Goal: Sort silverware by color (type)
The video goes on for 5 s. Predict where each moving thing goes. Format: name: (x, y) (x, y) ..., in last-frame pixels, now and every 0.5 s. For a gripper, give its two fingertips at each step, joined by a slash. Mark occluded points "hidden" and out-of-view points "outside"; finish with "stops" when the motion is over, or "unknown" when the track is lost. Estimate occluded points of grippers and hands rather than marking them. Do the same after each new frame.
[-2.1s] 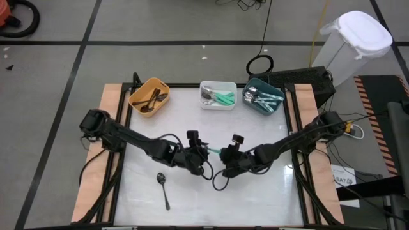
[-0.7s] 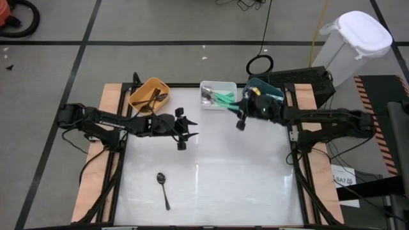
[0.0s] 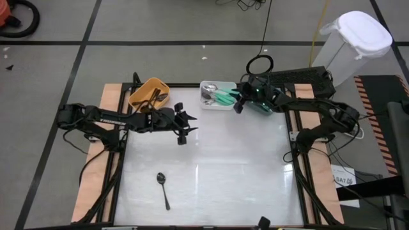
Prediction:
robot's left gripper: (197, 119)/(198, 127) (196, 121)/(197, 130) (196, 123)/(197, 131) (197, 123)/(197, 131) (195, 124)/(196, 132) (188, 129)/(189, 136) (182, 160)/(181, 169) (170, 182)/(166, 190) (167, 187)/(161, 194) (164, 188)/(161, 191) (165, 188)/(164, 189)
robot's right gripper: (230, 92)/(231, 90) (226, 92)/(227, 89) (226, 91)/(228, 88) (226, 92)/(229, 87) (221, 114)/(222, 108) (226, 160)/(225, 154) (229, 169)/(227, 162) (220, 173)/(219, 166) (215, 185)/(214, 178) (218, 188)/(218, 181) (219, 188)/(218, 181)

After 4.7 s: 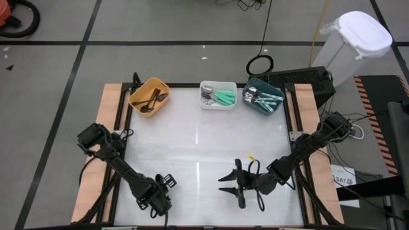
black metal spoon: hidden hidden hidden hidden (183, 152) hidden hidden (154, 98) (153, 100) (153, 100) hidden
robot's left gripper: (164, 189)/(162, 191) (165, 188)/(165, 188) (173, 189)/(172, 189) (178, 178)/(178, 178) (183, 153)/(183, 153) (176, 111)/(176, 111) (160, 80)/(160, 80) (154, 84)/(154, 84) (151, 92)/(151, 92) (149, 93)/(150, 94) (148, 93)/(150, 95)
robot's right gripper: (219, 189)/(219, 181) (219, 188)/(218, 181) (219, 189)/(218, 181) (226, 182)/(225, 174) (230, 171)/(230, 164) (232, 157)/(232, 150) (236, 145)/(236, 139) (237, 143)/(237, 137) (235, 142)/(235, 135) (233, 139)/(234, 133) (232, 139)/(233, 133)

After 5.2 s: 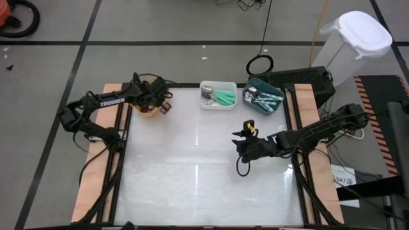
robot's left gripper: (157, 97)/(159, 99) (180, 105)/(181, 107) (184, 118)/(184, 118) (180, 120)/(180, 120) (180, 127)/(180, 127) (173, 127)/(173, 128) (172, 128)/(172, 128) (171, 132)/(171, 132) (168, 127)/(168, 128) (162, 126)/(163, 126) (160, 124)/(160, 124)
robot's right gripper: (232, 139)/(232, 133) (230, 134)/(230, 129) (232, 128)/(232, 128) (237, 125)/(237, 125) (243, 129)/(243, 128) (246, 125)/(247, 125) (248, 124)/(248, 124) (249, 124)/(250, 123) (249, 125)/(249, 125) (252, 125)/(252, 124) (253, 130)/(253, 130)

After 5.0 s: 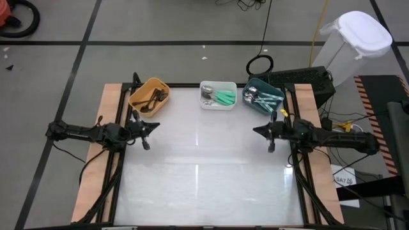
robot's left gripper: (160, 124)/(160, 124) (160, 124)/(160, 124) (162, 131)/(162, 131) stops
robot's right gripper: (253, 130)/(253, 130) (253, 137)/(253, 136) (253, 136)/(253, 136) (253, 136)/(253, 136) (253, 136)/(253, 136) (253, 136)/(253, 136) (253, 136)/(253, 136) (254, 138)/(254, 138) stops

